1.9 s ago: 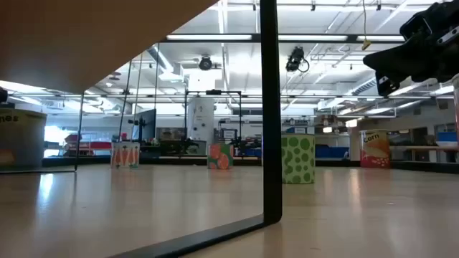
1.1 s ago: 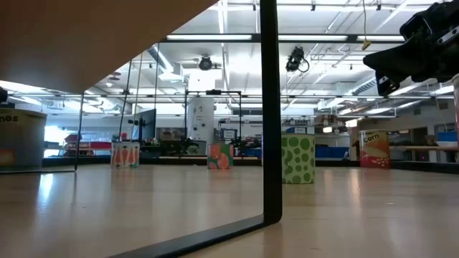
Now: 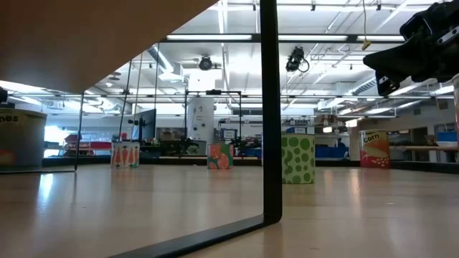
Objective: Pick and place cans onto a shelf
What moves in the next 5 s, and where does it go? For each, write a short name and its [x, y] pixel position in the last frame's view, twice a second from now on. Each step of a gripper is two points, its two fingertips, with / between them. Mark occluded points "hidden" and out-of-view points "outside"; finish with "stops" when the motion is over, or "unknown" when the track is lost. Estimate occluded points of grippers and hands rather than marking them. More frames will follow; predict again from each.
white carrot can: [125, 155] [125, 155] [125, 155] [125, 155] [125, 155] [125, 155] [125, 155] [118, 154] [115, 154] stops
robot's left gripper: [109, 11]/[107, 10] [107, 5]/[106, 4] [125, 30]/[124, 28] [142, 78]/[143, 76] [121, 122]/[145, 115] [112, 138]/[140, 135] [112, 147]/[140, 145] [111, 156]/[139, 156] [114, 148]/[136, 143] [116, 152]/[115, 149] [121, 166]/[123, 166]

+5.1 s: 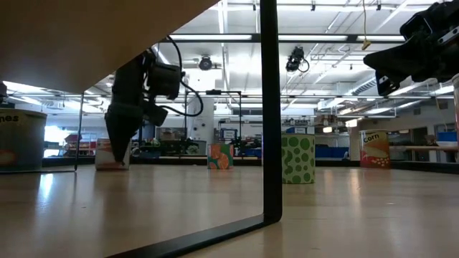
white carrot can: [113, 154] [148, 116] hidden hidden hidden hidden hidden hidden hidden hidden hidden
robot's left gripper: [118, 168]/[119, 168] [155, 126]/[162, 121] [195, 1]/outside outside outside outside outside outside [277, 54]/[289, 24] [281, 113]/[287, 107] [285, 125]/[284, 125]

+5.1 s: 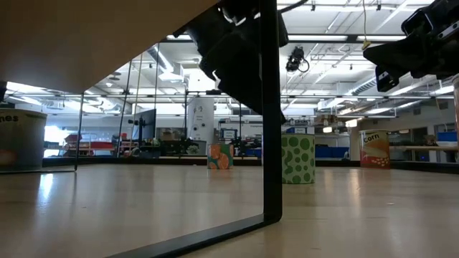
green peas can: [295, 159] [296, 154] [295, 155] [289, 157] [284, 157] [280, 156] [274, 156] [268, 156] [263, 156] stops
robot's left gripper: [284, 129]/[280, 129] [290, 139]/[277, 142] [293, 141]/[281, 146] [296, 137]/[275, 152] [286, 138]/[272, 151] [262, 133]/[271, 130] [261, 141]/[273, 136] [263, 149]/[274, 149] [259, 156]/[273, 156] [242, 168]/[254, 171] [250, 164]/[256, 167]

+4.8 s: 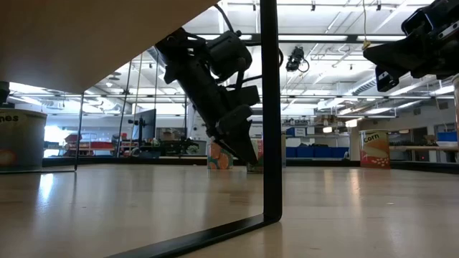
green peas can: [263, 156] [263, 156] [278, 156] [282, 156] [288, 156] [302, 156] [316, 156] [331, 156] [345, 156] [359, 157] [374, 157]
robot's left gripper: [247, 166]/[256, 168] [251, 164]/[256, 166] [270, 150]/[275, 149] [267, 142]/[270, 141] [265, 146]/[275, 147] [273, 151]/[282, 152] [287, 154]/[288, 155] [279, 132]/[280, 132] [261, 75]/[262, 75] [241, 53]/[241, 52] [224, 51]/[225, 50]
robot's right gripper: [365, 54]/[364, 56] [365, 54]/[364, 56] [365, 54]/[364, 56] [365, 54]/[364, 56] [365, 54]/[364, 55] [365, 52]/[364, 53] [365, 51]/[364, 52] [365, 51]/[364, 52] [357, 37]/[356, 38] [346, 57]/[346, 58] [366, 104]/[352, 106]

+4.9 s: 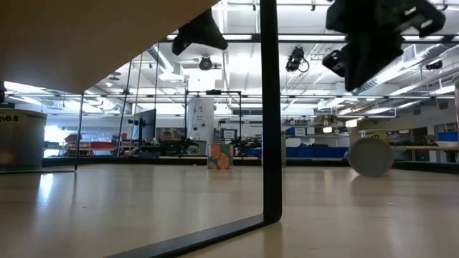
green peas can: [370, 157] [387, 157] [405, 157] [418, 158] [424, 158] [430, 158] [421, 151] [301, 38] [244, 4] hidden hidden
robot's left gripper: [226, 52]/[227, 51] [218, 51]/[218, 50] [216, 53]/[217, 52] [214, 55]/[215, 54] [213, 57]/[213, 56] [213, 57]/[213, 56] [211, 51]/[212, 50] outside outside outside outside
robot's right gripper: [358, 91]/[349, 94] [411, 132]/[370, 136] [435, 150]/[387, 159] [436, 160]/[383, 169] [443, 149]/[389, 160] outside/[418, 171] [455, 173]/[410, 173] [291, 49]/[271, 61] outside/[211, 2] outside outside

